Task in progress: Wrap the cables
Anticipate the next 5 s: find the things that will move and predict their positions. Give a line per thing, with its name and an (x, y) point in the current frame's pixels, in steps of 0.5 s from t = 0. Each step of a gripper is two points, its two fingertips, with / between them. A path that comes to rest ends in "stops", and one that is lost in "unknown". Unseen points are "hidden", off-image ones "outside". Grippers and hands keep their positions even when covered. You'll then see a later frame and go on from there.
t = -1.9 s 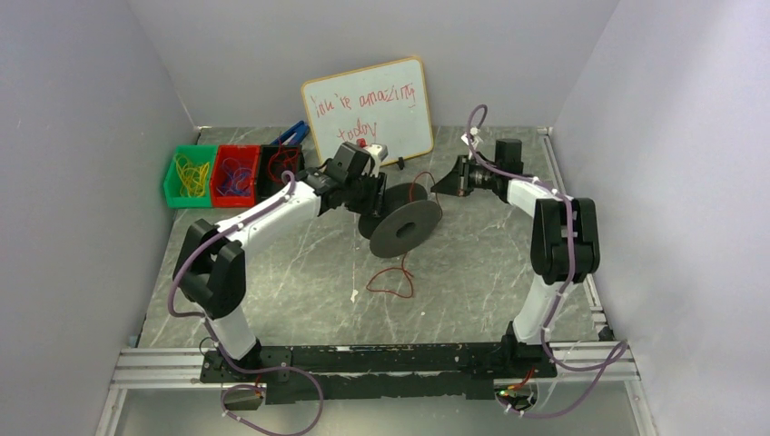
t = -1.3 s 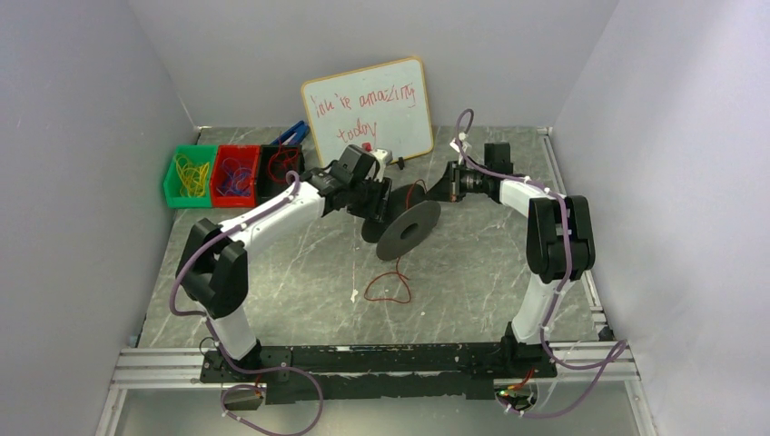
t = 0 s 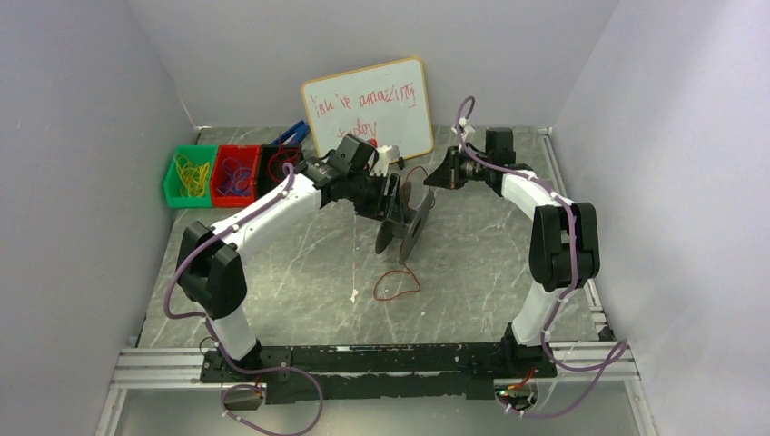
dark grey spool: (404, 223) (402, 226) (397, 234) (393, 238) (394, 238) (394, 238) (393, 230) (391, 220) (387, 193) (377, 164) (362, 159)
thin red cable: (402, 251) (397, 253) (393, 258) (391, 261) (391, 262) (391, 262) (391, 264) (392, 266) (394, 262) stops
robot's left gripper: (386, 219)/(403, 222) (384, 212)/(401, 215) (387, 215)/(403, 218) (387, 215)/(404, 218) (387, 217)/(400, 220) (389, 217)/(395, 218) (389, 216)/(390, 217) (385, 205)/(386, 205) (381, 162)/(382, 162) (364, 141)/(365, 141) (348, 135)/(349, 135)
robot's right gripper: (424, 182)/(424, 182) (415, 190)/(415, 190) (411, 194)/(411, 194) (413, 193)/(413, 193) (411, 194)/(411, 194) (411, 195)/(411, 195) (414, 198)/(414, 198) (418, 201)/(418, 201) (417, 187)/(417, 187) (406, 176)/(406, 176) (389, 186)/(390, 186)

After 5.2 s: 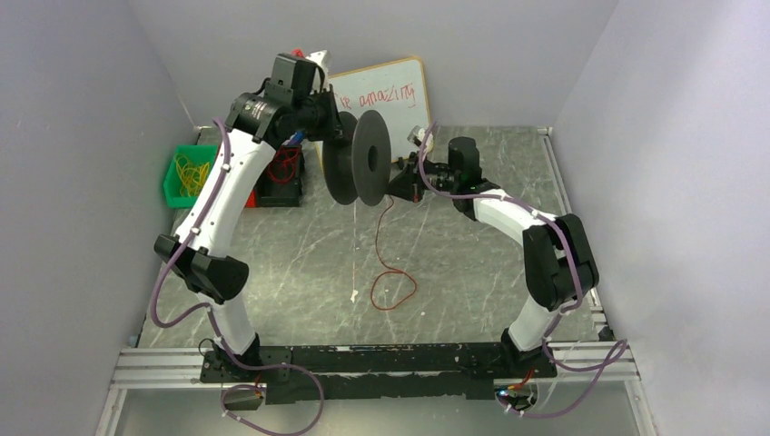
dark grey spool: (357, 158) (345, 126) (341, 111) (340, 107) (339, 105) (333, 104) (324, 104) (315, 105) (320, 140) (346, 170) (344, 192)
thin red cable: (389, 259) (377, 241) (364, 222) (364, 221) (363, 220) (363, 222) (365, 226) (367, 230) (372, 219) (376, 212) (390, 175)
robot's left gripper: (341, 132)/(343, 131) (317, 95)/(319, 95) (321, 92)/(322, 91) (320, 87)/(321, 86) (318, 85)/(320, 85) (313, 82)/(314, 82) (302, 79)/(304, 79) (296, 85)/(298, 85) (305, 121)/(306, 121) (340, 157)/(342, 157) (340, 176)/(341, 177)
robot's right gripper: (383, 191)/(384, 190) (380, 210)/(381, 209) (379, 212)/(387, 201) (385, 235)/(396, 227) (380, 243)/(390, 238) (382, 240)/(382, 240) (393, 241)/(393, 241) (407, 245)/(407, 245) (399, 217)/(399, 217) (401, 197)/(401, 197) (427, 142)/(427, 142)

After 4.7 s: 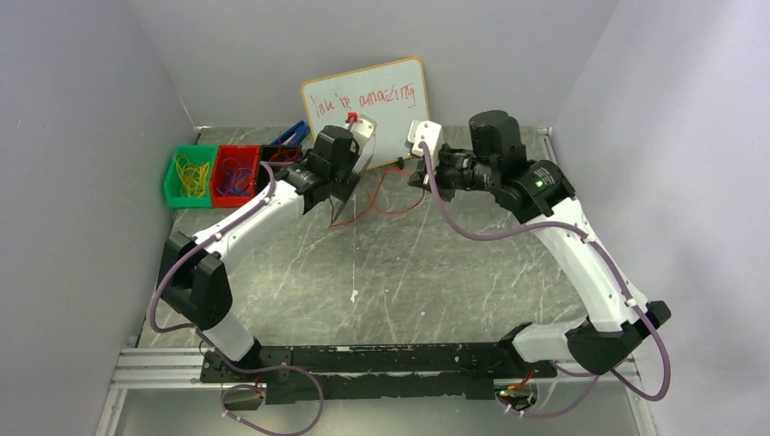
dark grey spool: (344, 178) (344, 200) (349, 206) (355, 215) (362, 212) (370, 203) (364, 181) (346, 150) (334, 139) (316, 140) (315, 156)
thin red cable: (378, 199) (397, 162) (412, 153) (414, 162) (416, 170) (418, 175) (412, 185) (399, 197) (380, 206) (363, 219) (360, 221)
robot's left gripper: (339, 161)/(340, 161) (338, 179)/(339, 180) (346, 185)/(347, 186) (357, 194)/(358, 195) (365, 192)/(365, 193) (366, 166)/(367, 167) (368, 159)/(369, 160) (333, 125)/(334, 125) (315, 118)/(316, 118) (296, 122)/(297, 121) (291, 127)/(292, 126)
robot's right gripper: (409, 180)/(409, 180) (435, 133)/(435, 133) (458, 119)/(458, 119) (447, 132)/(447, 132) (455, 138)/(455, 138) (443, 154)/(443, 154) (434, 175)/(434, 175) (419, 199)/(419, 199) (400, 212)/(400, 212) (376, 225)/(376, 225) (372, 236)/(372, 236)

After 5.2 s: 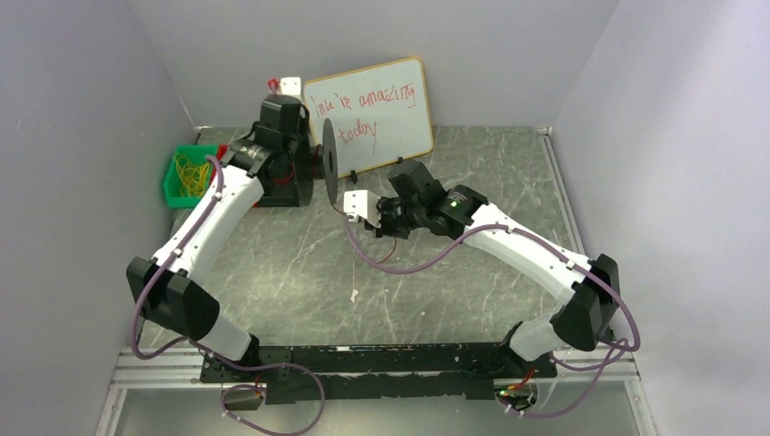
dark grey spool: (315, 161) (345, 178) (352, 194) (359, 206) (366, 201) (366, 198) (363, 189) (358, 172) (352, 167) (346, 164) (341, 168)
thin red cable: (360, 220) (370, 207) (378, 207) (387, 206) (395, 197) (399, 194) (406, 197) (401, 188) (394, 183) (386, 183) (376, 191)
robot's left gripper: (299, 142)/(300, 142) (331, 155)/(333, 156) (344, 166)/(345, 167) (359, 185)/(360, 186) (364, 179)/(365, 180) (360, 170)/(361, 171) (358, 159)/(359, 160) (347, 141)/(348, 141) (337, 135)/(338, 135) (326, 138)/(327, 138) (319, 146)/(320, 145)
robot's right gripper: (375, 229)/(375, 229) (376, 195)/(376, 195) (384, 182)/(384, 182) (402, 180)/(402, 180) (405, 180)/(405, 180) (404, 175)/(404, 175) (406, 176)/(407, 175) (407, 191)/(408, 189) (407, 191)/(407, 191) (399, 193)/(399, 193) (386, 209)/(386, 208)

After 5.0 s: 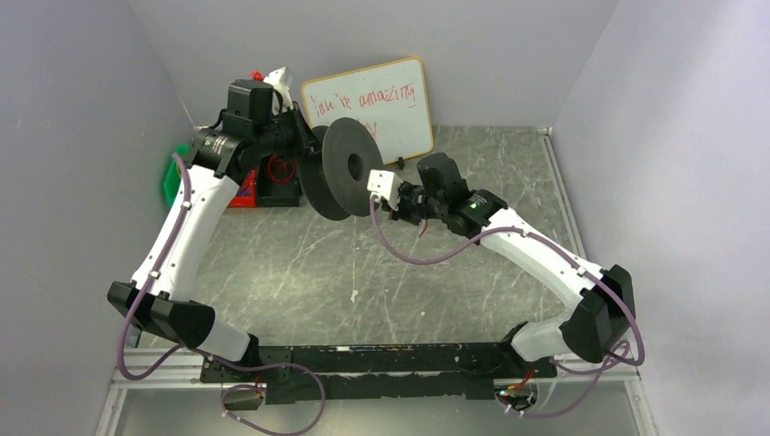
dark grey spool: (340, 169) (337, 173) (335, 177) (343, 175) (350, 174) (349, 176) (350, 173) (343, 174) (329, 180) (338, 178) (350, 180)
thin red cable: (375, 191) (363, 193) (353, 193) (357, 190) (359, 187) (358, 187) (358, 184) (352, 183) (341, 185) (350, 181) (356, 181)
robot's left gripper: (318, 146)/(320, 145) (313, 159)/(314, 159) (307, 155)/(309, 154) (310, 156)/(311, 155) (330, 151)/(331, 151) (332, 152)/(333, 152) (330, 148)/(331, 149) (334, 149)/(335, 150) (318, 158)/(319, 158) (333, 151)/(334, 152) (347, 152)/(348, 153)
robot's right gripper: (386, 209)/(386, 209) (375, 222)/(375, 221) (370, 227)/(370, 227) (370, 227)/(370, 227) (368, 225)/(368, 224) (364, 224)/(364, 224) (369, 222)/(369, 222) (372, 225)/(372, 224) (372, 231)/(372, 231) (403, 219)/(406, 208) (410, 211)/(414, 197)

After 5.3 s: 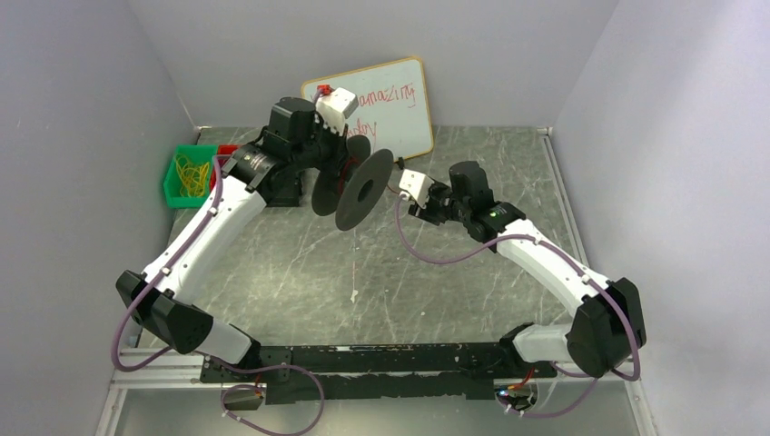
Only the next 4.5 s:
dark grey spool: (353, 183) (350, 181) (349, 179) (343, 179) (340, 190) (345, 208) (353, 226) (352, 224) (351, 218) (352, 217)
thin red cable: (356, 182) (354, 180) (353, 179) (346, 182) (342, 193) (348, 206) (355, 222) (355, 221) (353, 216) (354, 215)
robot's left gripper: (347, 154)/(348, 155) (344, 152)/(345, 152) (343, 151)/(344, 152) (334, 147)/(335, 147) (330, 163)/(332, 164) (345, 180)/(347, 181) (362, 200)/(363, 201) (365, 209)/(365, 210) (355, 184)/(356, 185) (354, 183)/(355, 184)
robot's right gripper: (416, 208)/(421, 194) (421, 216)/(425, 205) (424, 211)/(424, 211) (389, 241)/(389, 241) (354, 214)/(354, 214) (368, 199)/(368, 199) (377, 209)/(377, 209) (379, 222)/(379, 222) (372, 209)/(372, 209) (377, 199)/(377, 199)

